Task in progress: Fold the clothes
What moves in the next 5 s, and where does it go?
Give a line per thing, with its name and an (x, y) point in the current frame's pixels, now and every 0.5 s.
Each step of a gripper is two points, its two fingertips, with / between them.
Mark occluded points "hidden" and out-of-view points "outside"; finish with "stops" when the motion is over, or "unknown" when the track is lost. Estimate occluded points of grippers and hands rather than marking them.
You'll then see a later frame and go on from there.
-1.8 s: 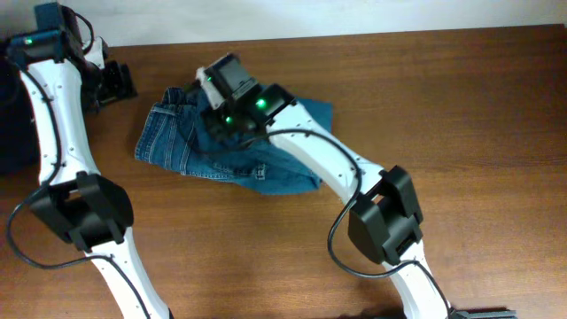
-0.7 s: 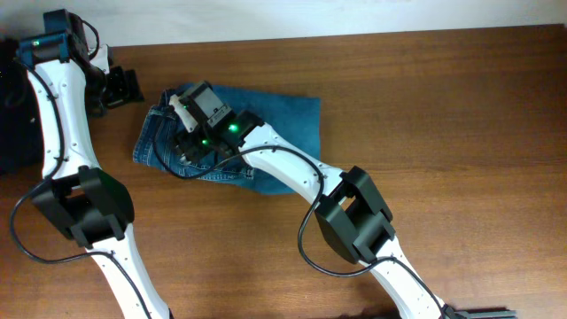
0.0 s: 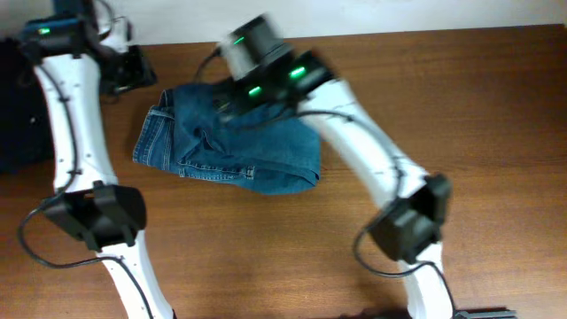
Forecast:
robot's left gripper: (151, 83)/(163, 80) (226, 100)/(226, 100) (212, 130)/(212, 130) (177, 142)/(177, 142) (176, 155)/(176, 155) (186, 97)/(186, 97) (192, 113)/(192, 113) (196, 113)/(196, 113) (238, 114)/(238, 114) (251, 152)/(251, 152) (228, 134)/(266, 129)
robot's right gripper: (224, 99)/(262, 83) (363, 83)/(405, 87) (376, 85)/(419, 91) stops

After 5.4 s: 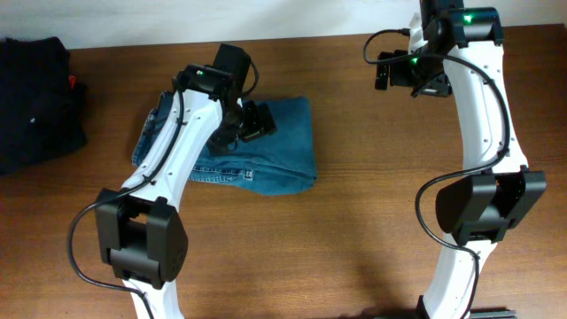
blue denim jeans: (227, 142) (227, 142) (227, 142) (227, 142) (227, 142) (227, 142) (226, 138) (225, 132) (225, 131) (225, 128) (225, 121)
robot's left gripper: (231, 151)/(269, 132) (210, 171)/(245, 146) (184, 183)/(222, 150) (220, 198)/(244, 164) (223, 202)/(234, 165) (233, 190)/(242, 155) (231, 179)/(239, 146) (229, 169)/(239, 146) (231, 164)/(235, 157) (229, 164)/(243, 135) (229, 156)/(233, 146)

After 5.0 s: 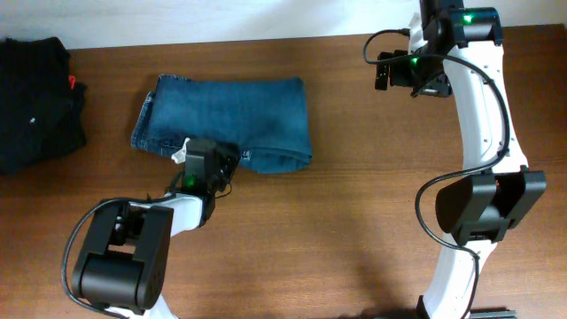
blue denim jeans: (225, 121) (223, 121) (217, 159) (218, 162) (218, 161) (218, 158) (207, 158) (161, 148) (113, 106) (103, 100) (84, 110)
robot's left gripper: (229, 156)/(233, 146) (227, 146)/(228, 145) (210, 184)/(212, 183) (201, 199)/(220, 182) (203, 192)/(221, 174) (211, 178)/(212, 178) (198, 168)/(201, 167) (152, 152)/(156, 152) (118, 106)/(123, 106) (93, 82)/(98, 83) (30, 77)/(36, 79)

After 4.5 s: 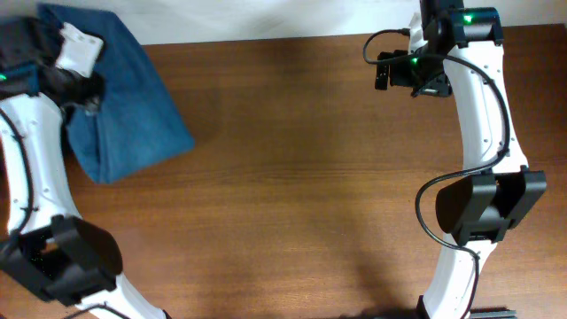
blue denim jeans: (103, 100) (84, 110) (65, 121) (46, 131) (49, 134) (45, 131) (39, 127) (38, 128) (40, 131) stops
robot's left gripper: (93, 82)/(98, 83) (30, 77)/(36, 79) outside/(12, 125) outside outside/(5, 96) outside/(7, 109) outside outside outside outside outside/(8, 112)

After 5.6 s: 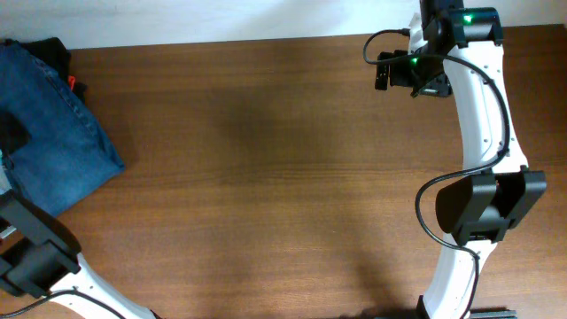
robot's left gripper: (2, 137)/(11, 131) outside/(21, 62) (67, 113)/(109, 98) (93, 128)/(135, 113) (119, 117)/(166, 106) (109, 118)/(157, 107) (108, 118)/(156, 107) (112, 117)/(160, 105) stops

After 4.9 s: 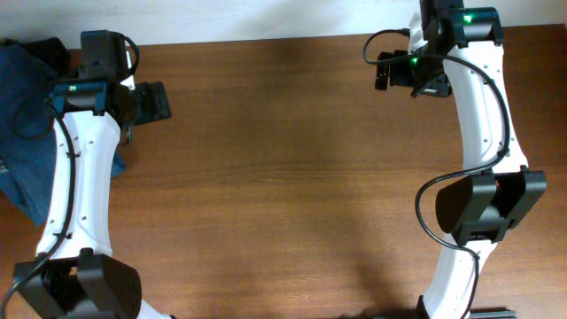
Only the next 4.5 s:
robot's left gripper: (112, 117)/(160, 105) (113, 114)/(160, 102) (117, 107)/(164, 95) stops
robot's right gripper: (376, 86)/(419, 91) (376, 86)/(419, 91) (376, 86)/(419, 91) (381, 73)/(428, 77) (445, 91)/(519, 83) (433, 180)/(493, 174) (404, 176)/(454, 173) (405, 181)/(453, 180) (396, 186)/(442, 185) (394, 191)/(441, 188)

